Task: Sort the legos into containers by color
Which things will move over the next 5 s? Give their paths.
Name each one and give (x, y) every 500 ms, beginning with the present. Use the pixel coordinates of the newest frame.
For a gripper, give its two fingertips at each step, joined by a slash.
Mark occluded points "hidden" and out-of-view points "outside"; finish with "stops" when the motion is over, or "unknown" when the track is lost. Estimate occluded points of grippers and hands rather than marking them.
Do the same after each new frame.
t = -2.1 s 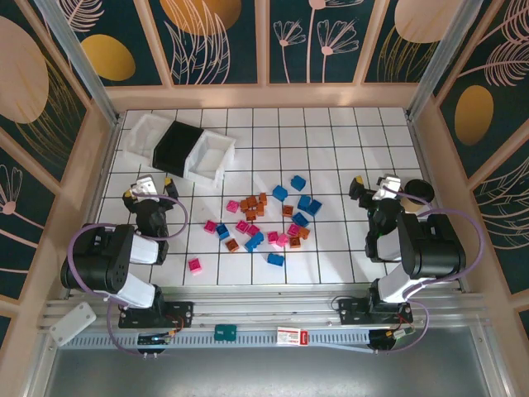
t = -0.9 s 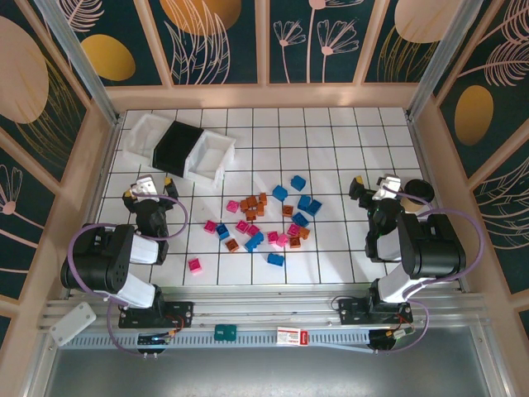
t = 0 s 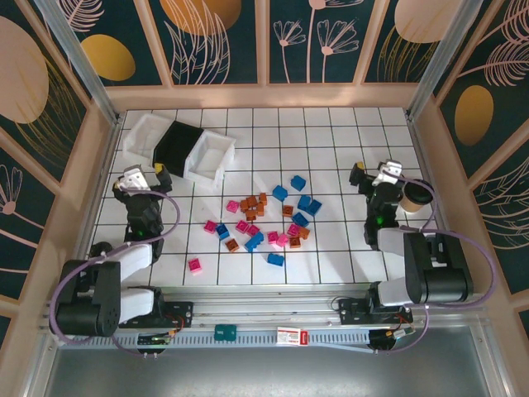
white and black three-bin container: (179, 149) (179, 149) (179, 149) (180, 149) (194, 150) (238, 144) (257, 158) (259, 171) (259, 174) (259, 174) (258, 166)
blue lego brick: (298, 183) (298, 183) (298, 183) (298, 183) (298, 183) (298, 183) (298, 191) (299, 204) stops
blue lego brick: (280, 193) (280, 193) (280, 193) (280, 193) (280, 193) (280, 193) (280, 197) (278, 204) stops
blue lego brick: (304, 203) (304, 203) (304, 203) (304, 203) (304, 203) (304, 203) (304, 207) (303, 216) stops
robot's left gripper: (125, 177)/(155, 166) (123, 157)/(144, 136) (168, 140)/(191, 131) (183, 150)/(202, 148) (205, 149)/(209, 148) (254, 143)/(258, 142) (275, 157)/(278, 156) (274, 171)/(280, 169) (245, 153)/(270, 147) (213, 172)/(236, 165) (209, 186)/(231, 180)
robot's right gripper: (363, 164)/(391, 172) (355, 156)/(373, 172) (329, 162)/(347, 175) (326, 168)/(346, 180) (327, 167)/(346, 178) (331, 169)/(350, 181) (334, 173)/(354, 185) (331, 180)/(351, 190) (311, 192)/(332, 198) (307, 178)/(326, 181) (309, 173)/(313, 174)

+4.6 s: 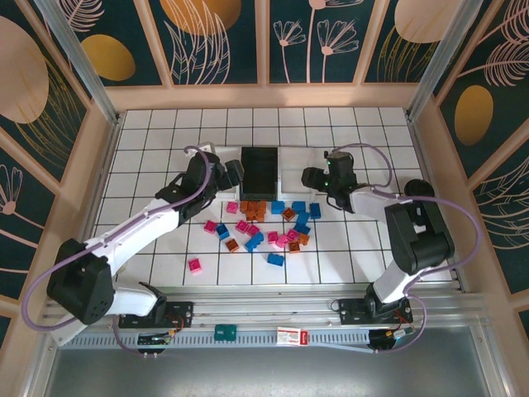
long blue lego brick: (254, 241) (254, 241) (254, 241) hidden hidden hidden hidden hidden hidden hidden (295, 166)
robot's left gripper: (212, 173)/(235, 166) (207, 187)/(230, 181) (206, 191)/(229, 185) (205, 193)/(229, 186) (198, 193)/(225, 186) (192, 196)/(219, 189) (192, 198)/(219, 191) (193, 199)/(219, 192) (191, 199)/(218, 191) (191, 204)/(219, 197) (191, 206)/(218, 199)
robot's right gripper: (307, 175)/(323, 178) (309, 171)/(313, 171) (309, 167)/(313, 167) (302, 165)/(318, 166) (273, 202)/(292, 198) (241, 243)/(262, 227) (245, 248)/(265, 231) (248, 247)/(261, 235) (265, 194)/(281, 187) (285, 160)/(303, 159) (279, 165)/(301, 162)

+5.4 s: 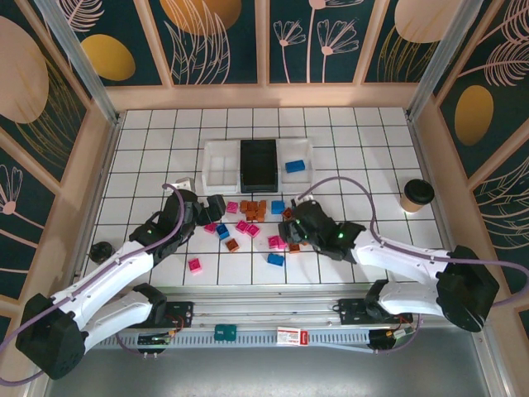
blue lego brick: (275, 260) hidden hidden hidden hidden hidden (298, 177) stops
robot's left gripper: (191, 206)/(218, 199) (191, 211)/(218, 204) (191, 211)/(218, 204) (191, 211)/(218, 204) (191, 211)/(218, 204) (188, 211)/(215, 204) (183, 218)/(210, 209) (180, 251)/(201, 240) (183, 265)/(201, 258) (194, 255)/(200, 254) (209, 165)/(215, 163)
robot's right gripper: (284, 226)/(302, 221) (272, 257)/(287, 248) (266, 261)/(277, 253) (268, 266)/(279, 257) (275, 217)/(282, 214) (292, 156)/(301, 157) (286, 159)/(305, 159) (287, 184)/(306, 184) (292, 185)/(311, 185) (296, 188)/(315, 188) (300, 189)/(319, 190)

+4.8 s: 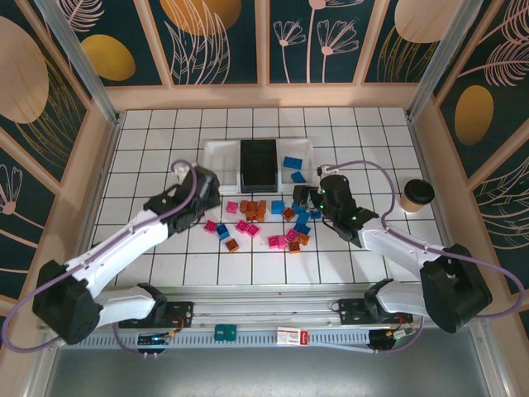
pink lego brick: (210, 227) (210, 227) (210, 227) (210, 227) (210, 228) (209, 230) (209, 232) hidden (220, 166) stops
robot's left gripper: (204, 195)/(210, 193) (215, 157)/(222, 155) (204, 150)/(225, 145) (197, 210)/(213, 203) (201, 221)/(214, 217) (202, 228)/(215, 224) (202, 221)/(208, 220) (201, 151)/(207, 149) (208, 153)/(225, 148) (205, 197)/(232, 193) (188, 214)/(214, 206)
robot's right gripper: (298, 188)/(317, 189) (304, 190)/(323, 191) (308, 193)/(327, 195) (307, 196)/(326, 198) (308, 194)/(327, 196) (308, 195)/(326, 197) (308, 196)/(326, 197) (308, 197)/(327, 199) (310, 198)/(329, 199) (292, 216)/(310, 214) (244, 238)/(261, 227)

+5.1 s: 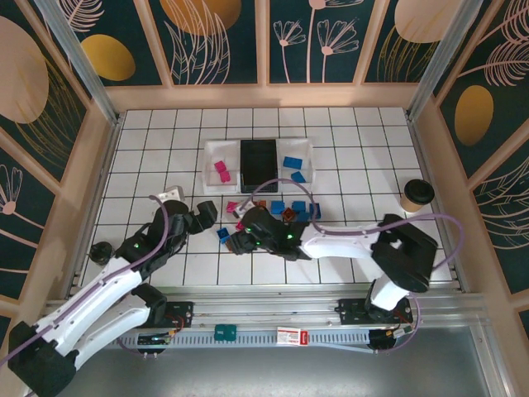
blue lego brick: (223, 235) hidden hidden hidden (289, 166) stops
orange lego brick: (232, 245) (232, 245) (232, 245) (232, 245) (232, 245) hidden hidden hidden hidden hidden (260, 158)
robot's left gripper: (182, 214)/(209, 206) (167, 215)/(194, 204) (168, 216)/(195, 206) (181, 218)/(207, 209) (196, 220)/(221, 213) (217, 239)/(241, 240) (224, 240)/(239, 241) (236, 226)/(246, 227) (255, 154)/(265, 154) (251, 142)/(270, 143) (242, 153)/(272, 152)
robot's right gripper: (232, 238)/(249, 226) (216, 237)/(232, 226) (218, 233)/(225, 228) (277, 166)/(285, 164) (288, 150)/(303, 151) (290, 157)/(307, 158) (294, 159)/(312, 159) (299, 171)/(317, 173) (306, 179)/(324, 181) (304, 196)/(322, 197) (298, 227)/(315, 229)

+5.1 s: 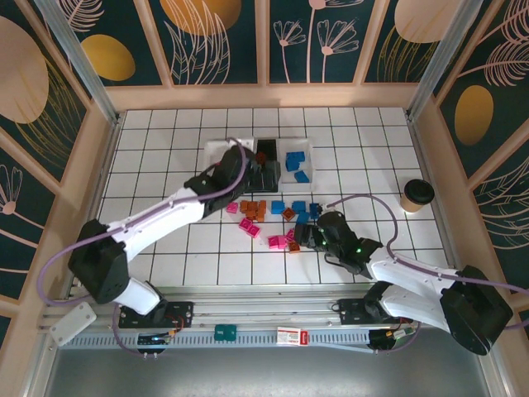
robot's left gripper: (244, 164)/(273, 165) (223, 207)/(250, 207) (213, 216)/(241, 214) (205, 222)/(233, 218) (200, 228)/(228, 222) (206, 226)/(230, 223) (218, 207)/(234, 205) (221, 201)/(232, 199) (204, 218)/(216, 216) (205, 221)/(221, 220) (209, 220)/(217, 220)
robot's right gripper: (297, 230)/(314, 232) (297, 237)/(311, 239) (302, 233)/(310, 233) (267, 183)/(275, 182) (248, 158)/(263, 156) (259, 164)/(275, 162) (276, 179)/(294, 177) (283, 182)/(300, 180) (286, 185)/(303, 183) stops

